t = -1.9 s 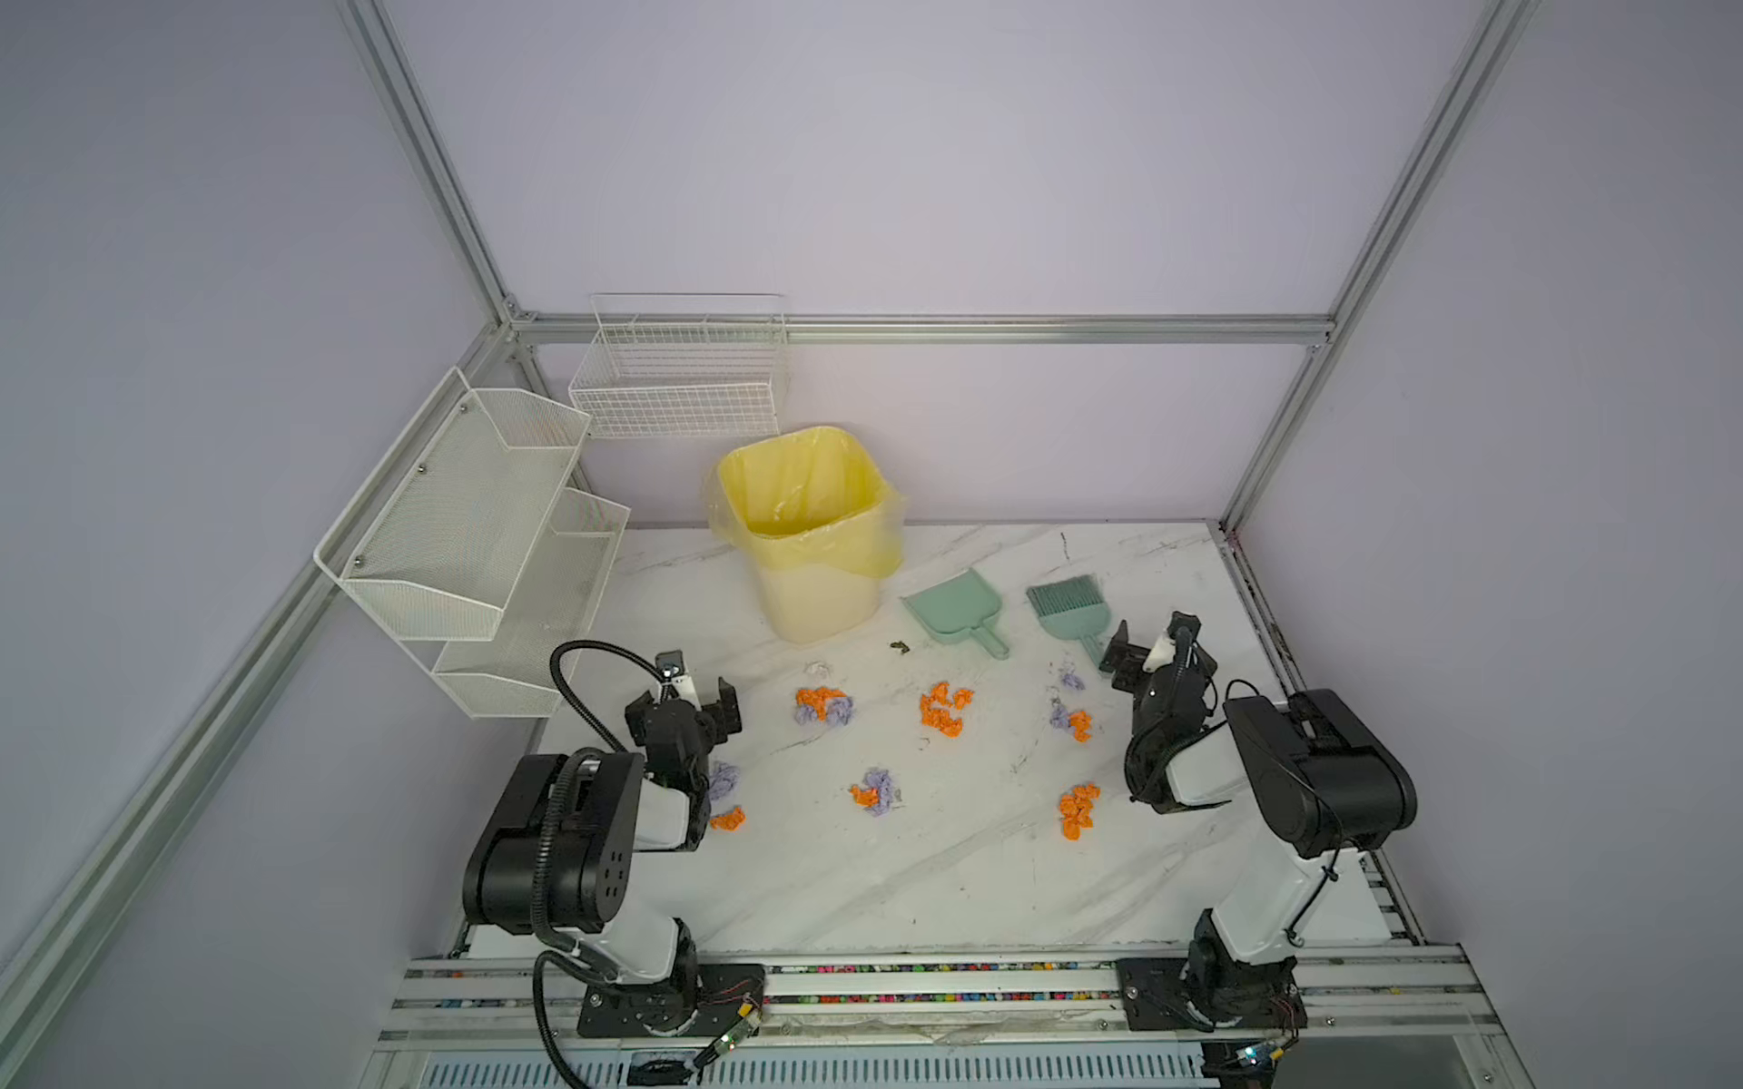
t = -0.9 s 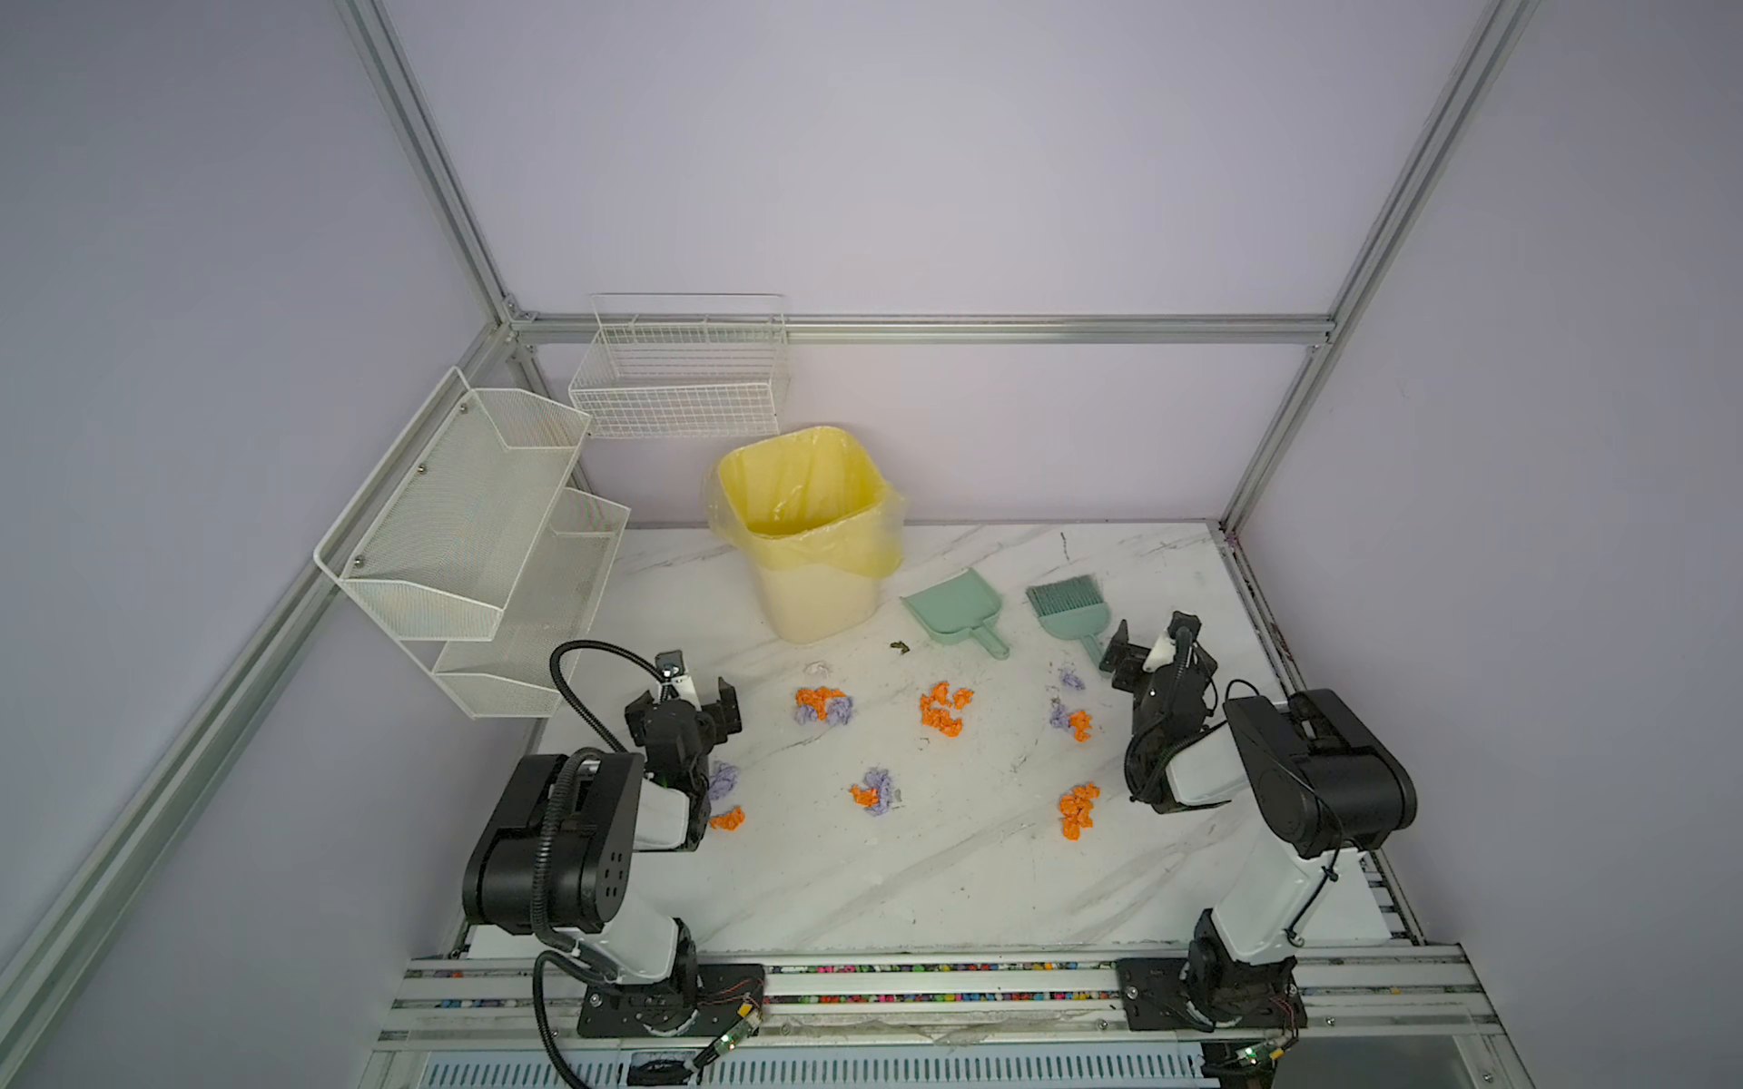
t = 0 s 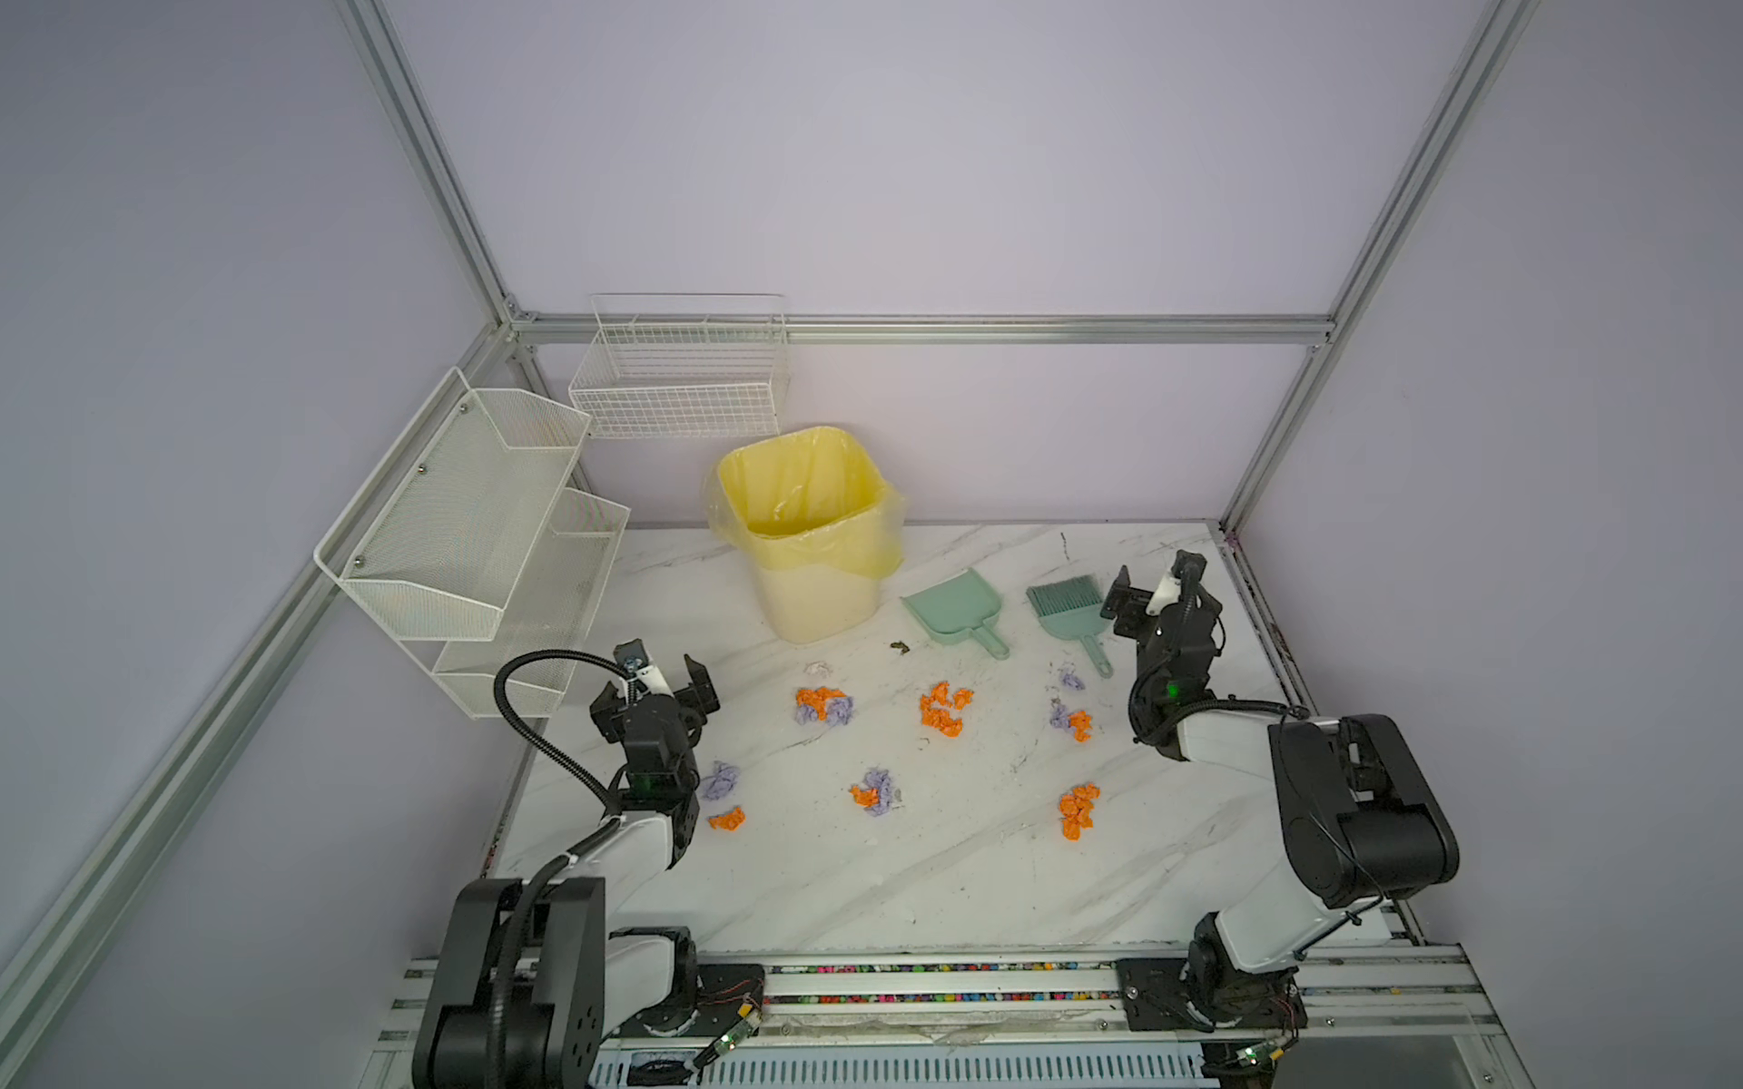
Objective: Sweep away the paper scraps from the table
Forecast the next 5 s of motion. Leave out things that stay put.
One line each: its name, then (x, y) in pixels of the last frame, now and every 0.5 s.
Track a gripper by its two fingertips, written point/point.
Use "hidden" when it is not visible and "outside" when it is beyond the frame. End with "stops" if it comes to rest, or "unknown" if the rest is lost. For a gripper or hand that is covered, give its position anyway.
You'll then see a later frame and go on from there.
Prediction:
green hand brush: (1073, 613) (1073, 613) (1073, 613) (1073, 613) (1073, 613) (1075, 613) (1081, 613) (1079, 610) (1081, 592) (1088, 574) (1099, 573)
robot's left gripper: (615, 683)/(686, 659) (637, 635)/(708, 607) (745, 642)/(813, 633) (798, 671)/(864, 672) (810, 665)/(876, 666) (805, 671)/(871, 671) (822, 691)/(885, 690) (828, 677)/(892, 675) (863, 642)/(926, 644) (930, 632)/(990, 637) (984, 621)/(1036, 626)
robot's right gripper: (1123, 569)/(1189, 583) (1078, 565)/(1139, 567) (1059, 607)/(1116, 607) (1061, 618)/(1116, 618) (1064, 629)/(1108, 629) (1071, 642)/(1105, 643) (1081, 643)/(1094, 643) (1078, 641)/(1090, 641) (1081, 607)/(1094, 608) (1083, 610)/(1095, 613) (1096, 617)/(1108, 620)

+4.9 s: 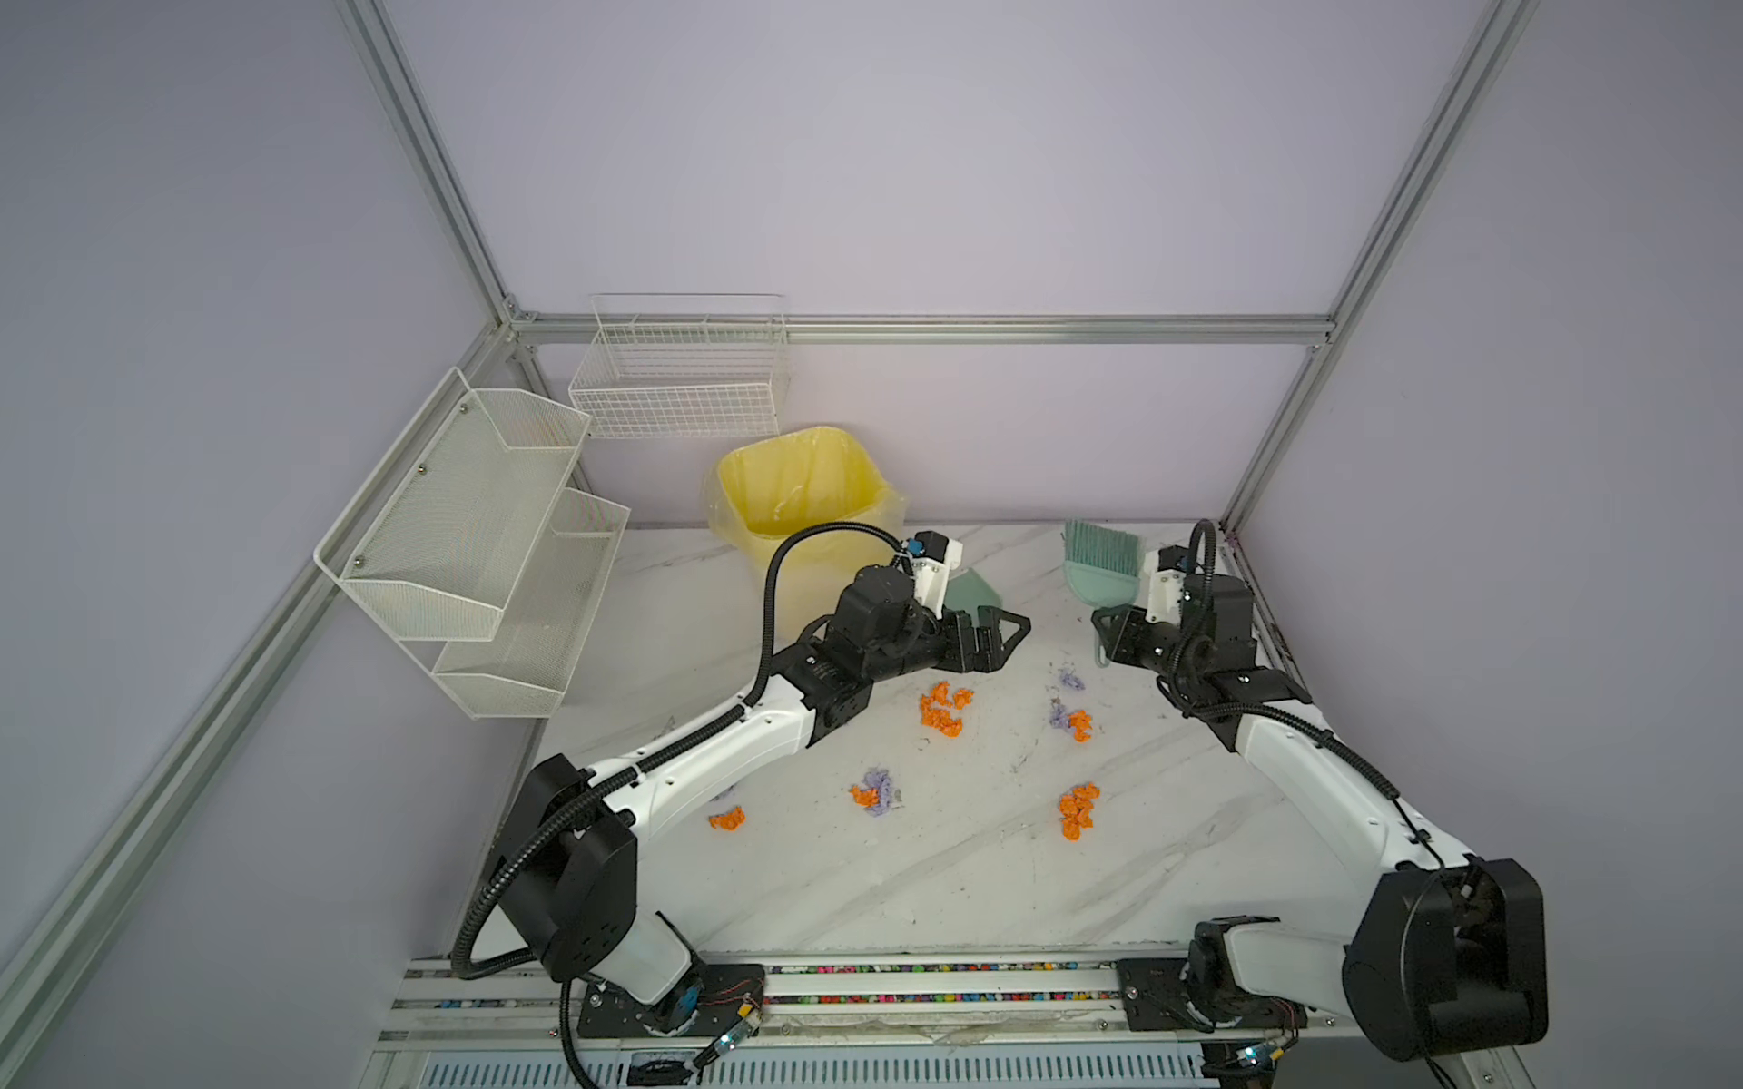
green hand brush: (1100, 572) (1093, 577) (1092, 580) (1087, 586) (1085, 593) (1065, 582) (1017, 570) (992, 534) (996, 520) stops
robot's left gripper: (975, 620)/(1028, 625) (1022, 611)/(1066, 617) (1039, 607)/(1076, 608) (1058, 608)/(1082, 606) (1071, 604)/(1076, 604) (1058, 586)/(1061, 586) (1003, 574)/(1006, 573) (982, 543)/(985, 542) (985, 539)/(986, 537) stops
robot's right gripper: (1095, 616)/(1107, 619) (1087, 624)/(1098, 627) (1086, 623)/(1098, 625) (1081, 639)/(1093, 641) (1079, 649)/(1091, 650) (1055, 646)/(1085, 648) (1039, 639)/(1073, 647) (1056, 618)/(1080, 637) (1048, 602)/(1055, 620) (1048, 595)/(1049, 615) (1012, 580)/(1011, 594)

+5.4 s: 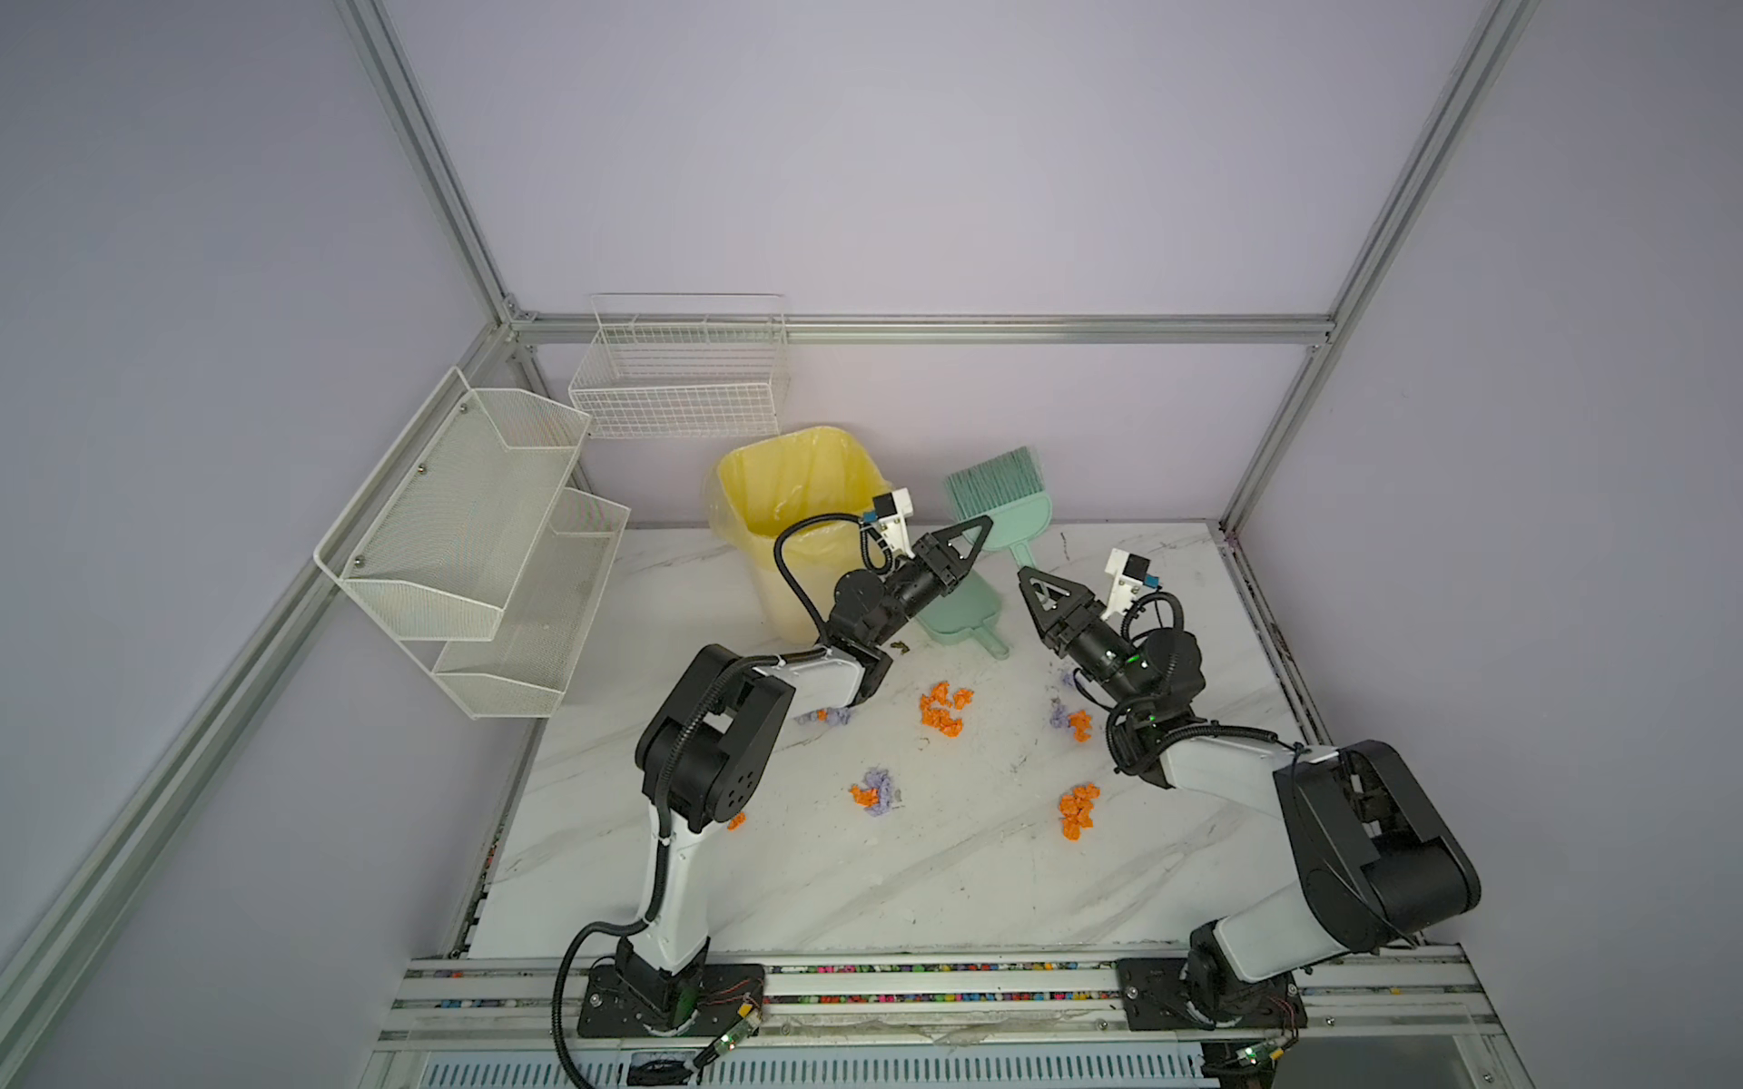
green hand brush: (1005, 504) (1005, 504) (1002, 504) (1011, 504) (1035, 508) (1064, 515) (1095, 517) (1111, 536) (1122, 556) stops
robot's left gripper: (990, 523)/(990, 522) (990, 523)/(990, 522) (990, 523)/(990, 522) (987, 531)/(990, 525) (971, 563)/(986, 551) (957, 598)/(995, 582) (936, 659)/(992, 647) (944, 653)/(1007, 643) (940, 649)/(1003, 635) (958, 653)/(1019, 639) (965, 650)/(1023, 639)
robot's right gripper: (1022, 572)/(1022, 584) (1030, 570)/(1030, 576) (1028, 572)/(1028, 575) (1030, 572)/(1030, 574) (1063, 566)/(1063, 569) (1095, 574)/(1097, 577) (1118, 573)/(1120, 576) (1131, 590)/(1135, 593) (1144, 600)/(1148, 604) (1141, 614)/(1146, 618) (1146, 601)/(1150, 604)

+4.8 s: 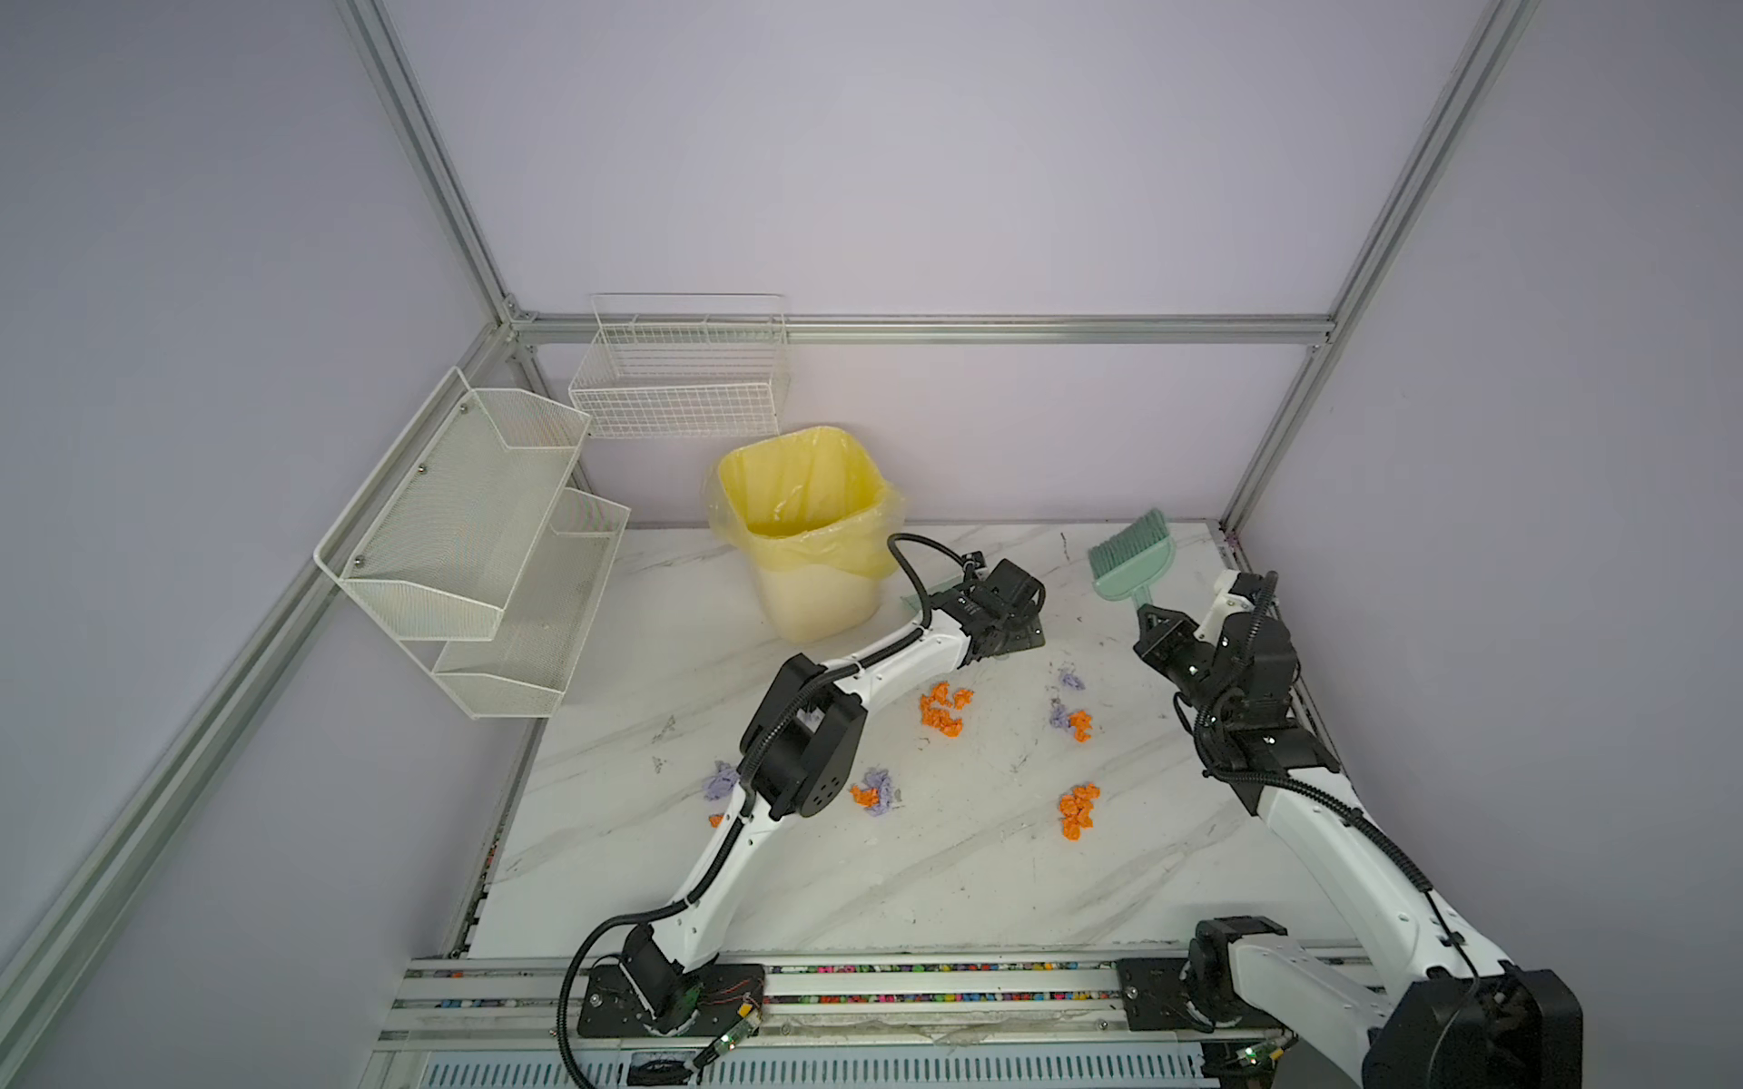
robot's left gripper: (969, 639)/(1028, 626) (962, 651)/(1010, 643) (939, 653)/(966, 649) (931, 643)/(966, 642) (931, 656)/(960, 657) (931, 652)/(958, 652) (932, 650)/(956, 649) (935, 647)/(957, 647) (939, 643)/(953, 643) (939, 643)/(953, 643) (944, 607)/(960, 607)

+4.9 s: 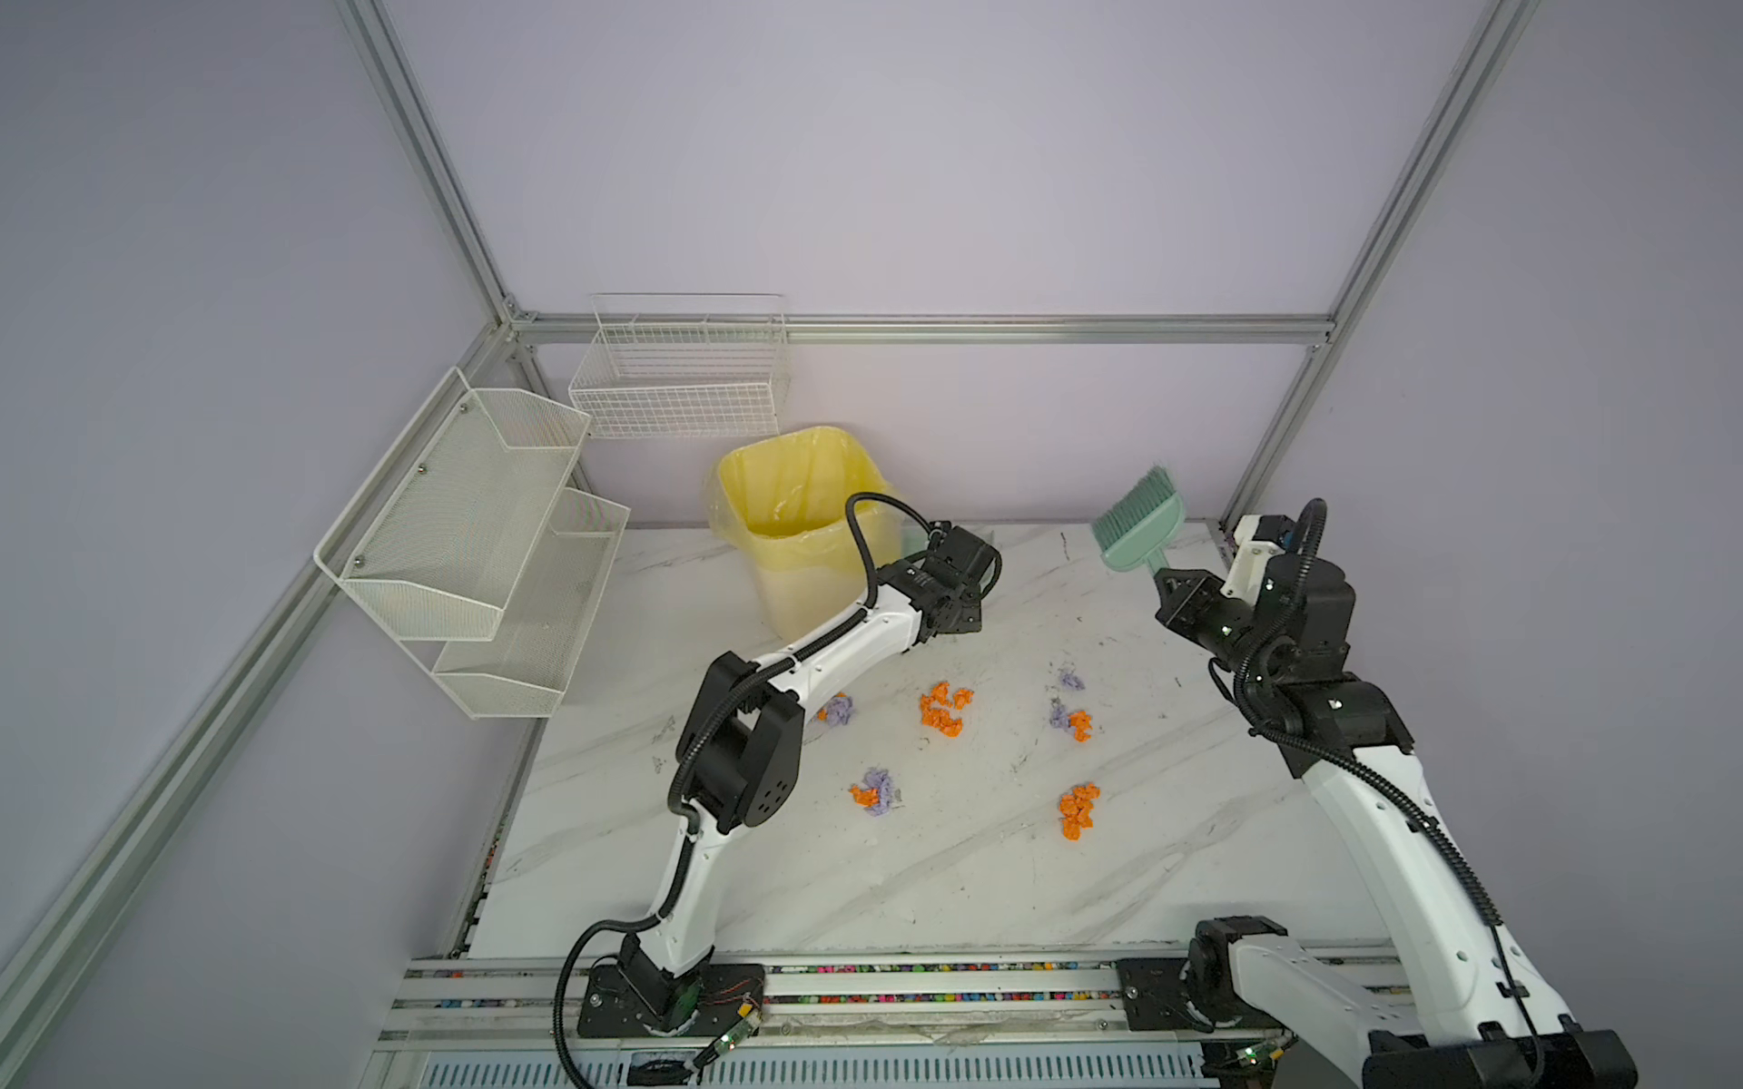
green hand brush: (1141, 525) (1158, 594) (1159, 602) (1126, 633) (1112, 663) (1111, 672) (1099, 681) (1073, 694) (1043, 695) (1051, 653) (1046, 643)
green dustpan: (945, 577) (956, 591) (991, 638) (1008, 675) (1016, 712) (1013, 743) (1008, 770) (1011, 767) (1014, 764) stops
orange paper scrap: (1079, 724) (1079, 724) (1079, 724) (1079, 724) (1079, 724) (1079, 724) (1072, 725) (1047, 730) (1010, 741) hidden hidden
robot's left gripper: (943, 610)/(958, 610) (936, 638)/(953, 640) (954, 686)/(970, 692) (956, 707)/(971, 715) (960, 743)/(975, 753) (955, 772)/(969, 781) (949, 795)/(963, 805) (955, 794)/(969, 804) (961, 794)/(975, 803) stops
robot's right gripper: (1159, 574)/(1165, 577) (1171, 621)/(1177, 624) (1170, 613)/(1177, 615) (1138, 620)/(1145, 620) (1121, 664)/(1128, 664) (1118, 673)/(1125, 673) (1111, 683)/(1118, 682) (1080, 700)/(1087, 699) (1053, 712)/(1060, 711) (1069, 659)/(1076, 659) (1049, 631)/(1056, 629)

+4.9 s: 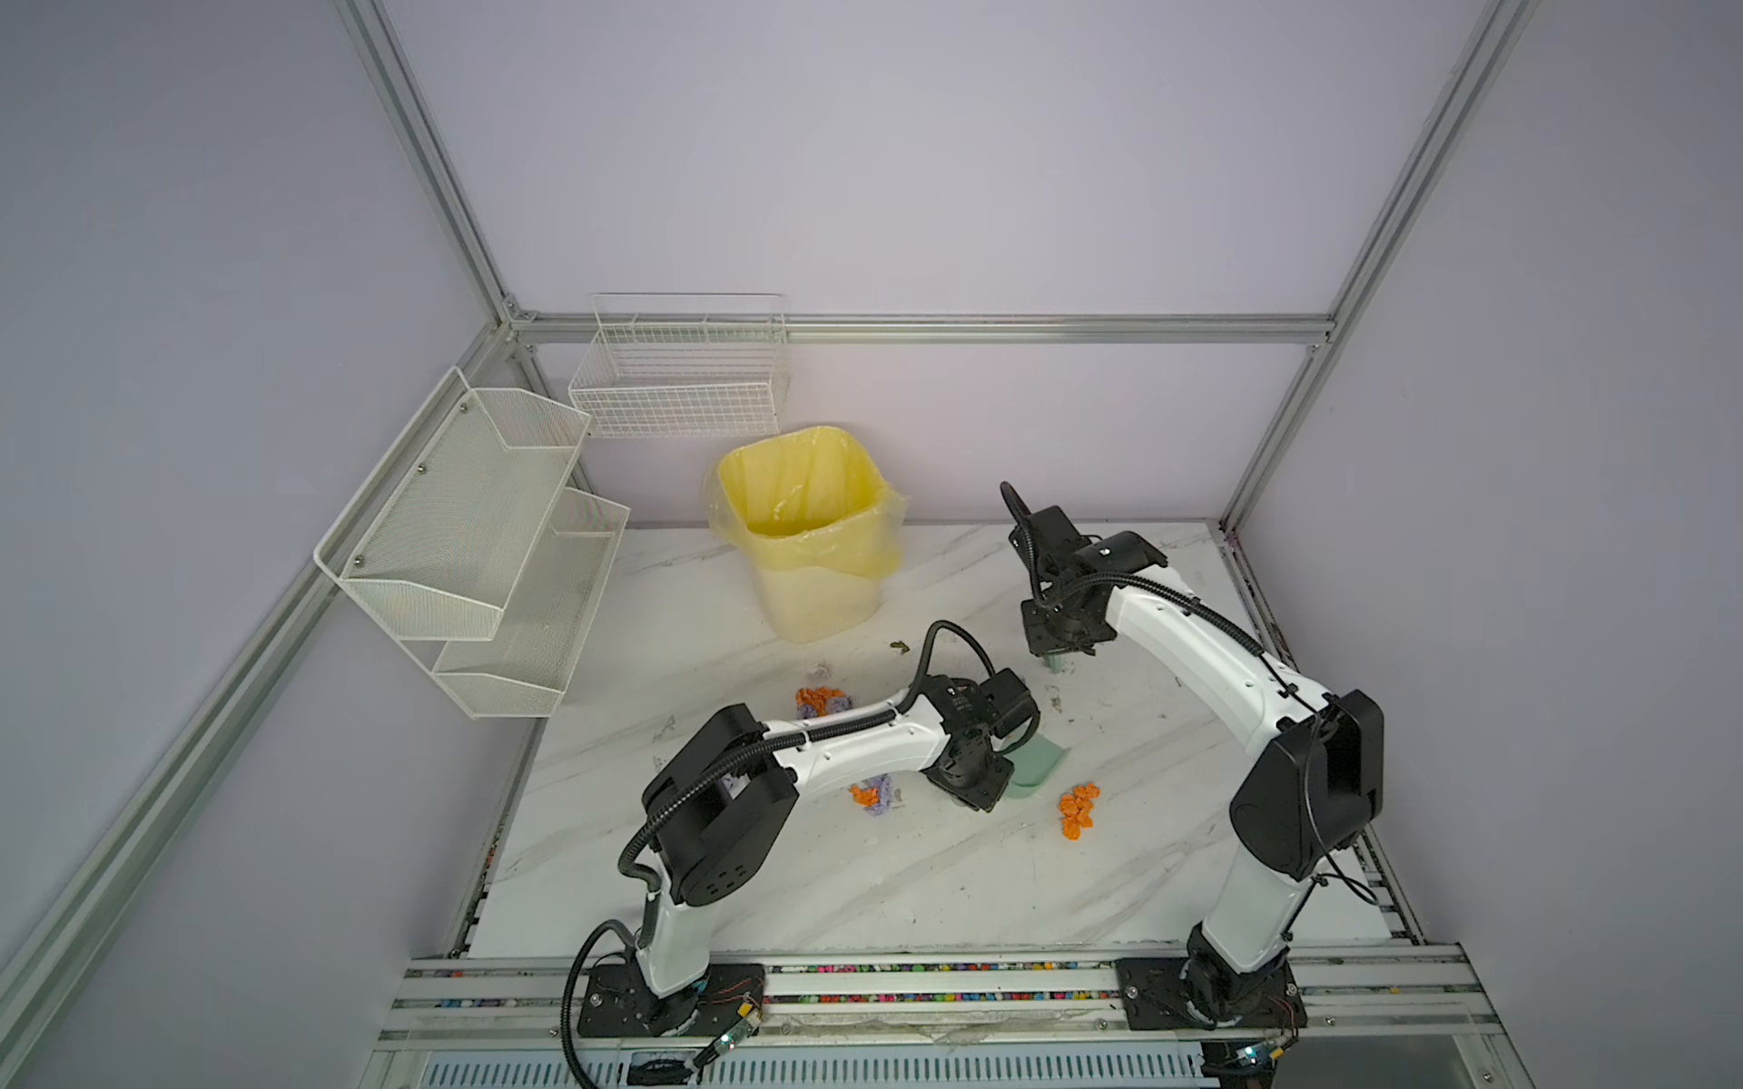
green hand brush: (1051, 640) (1024, 656) (1028, 651) (1029, 667) (1034, 631) (1022, 619) (1016, 649) (1023, 652) (1049, 636) (1079, 618) (1092, 604)
green dustpan: (1021, 757) (1021, 757) (1021, 749) (1019, 741) (1016, 736) (1014, 735) (1013, 735) (1014, 735) (1019, 727) (1027, 713) (1024, 697)
robot's left gripper: (968, 788)/(983, 796) (969, 786)/(983, 795) (969, 784)/(984, 792) (971, 771)/(985, 779) (970, 770)/(984, 778) (969, 772)/(983, 778) (968, 769)/(983, 775) (968, 768)/(983, 775) (973, 765)/(988, 772) (978, 749)/(993, 755) (978, 738)/(993, 744)
robot's right gripper: (1054, 639)/(1061, 638) (1031, 668)/(1037, 666) (1038, 672)/(1045, 672) (1048, 683)/(1055, 682) (1052, 635)/(1058, 635) (1027, 627)/(1033, 626) (1031, 662)/(1037, 661) (1047, 673)/(1054, 673) (1072, 660)/(1079, 660) (1096, 638)/(1102, 639) (1110, 628)/(1117, 629)

